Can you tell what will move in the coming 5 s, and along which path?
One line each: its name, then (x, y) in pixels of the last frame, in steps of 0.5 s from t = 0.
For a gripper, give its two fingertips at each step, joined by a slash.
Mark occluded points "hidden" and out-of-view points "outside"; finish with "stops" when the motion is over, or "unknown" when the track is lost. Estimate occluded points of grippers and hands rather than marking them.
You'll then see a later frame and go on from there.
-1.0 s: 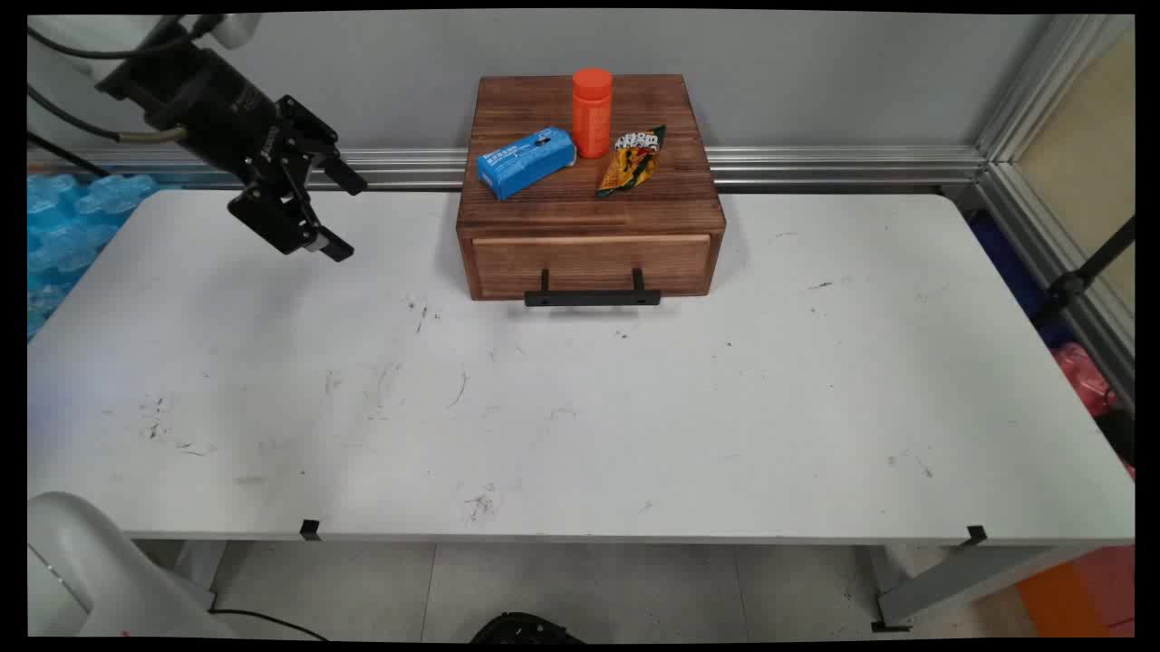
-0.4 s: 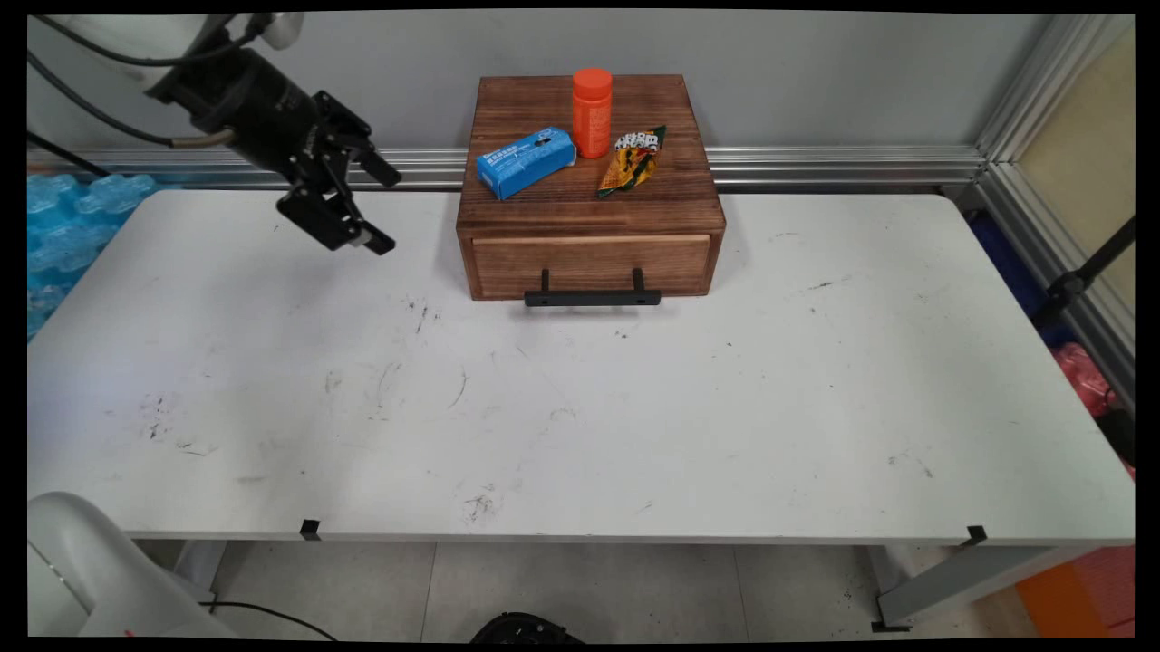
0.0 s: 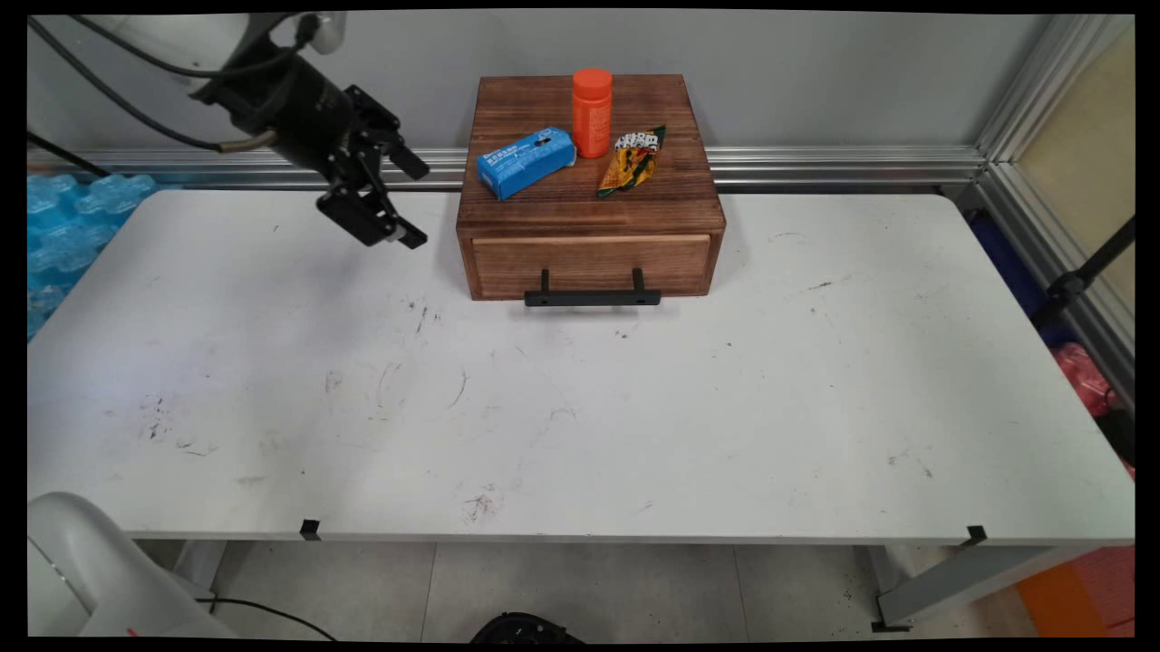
black robot gripper: (424, 172)/(422, 241) (456, 181)/(459, 250) (485, 202)/(492, 272) (518, 225)/(522, 296) (542, 237)/(552, 303) (554, 247)/(566, 311) (564, 255)/(577, 318) (572, 265)/(585, 327) (573, 273)/(585, 334) (574, 280)/(587, 342) (576, 289)/(589, 350)

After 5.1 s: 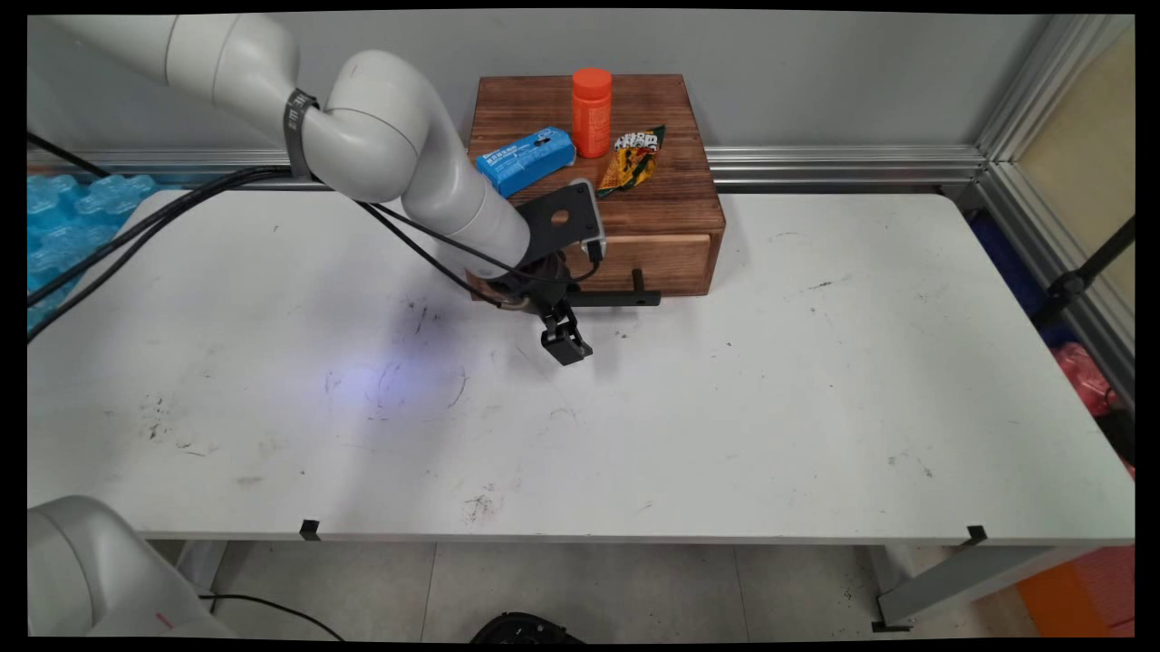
wooden drawer with black handle: (587, 206) (589, 215) (591, 226) (591, 244) (593, 260) (595, 278) (597, 293) (599, 309) (601, 319) (602, 328) (602, 334)
black robot gripper: (576, 290)/(589, 351) (580, 302)/(593, 365) (582, 317)/(594, 382) (580, 340)/(592, 409) (580, 364)/(591, 437) (578, 388)/(590, 465) (575, 408)/(588, 489) (573, 429)/(586, 513) (572, 442)/(585, 529) (571, 454)/(584, 542) (573, 463)/(585, 553)

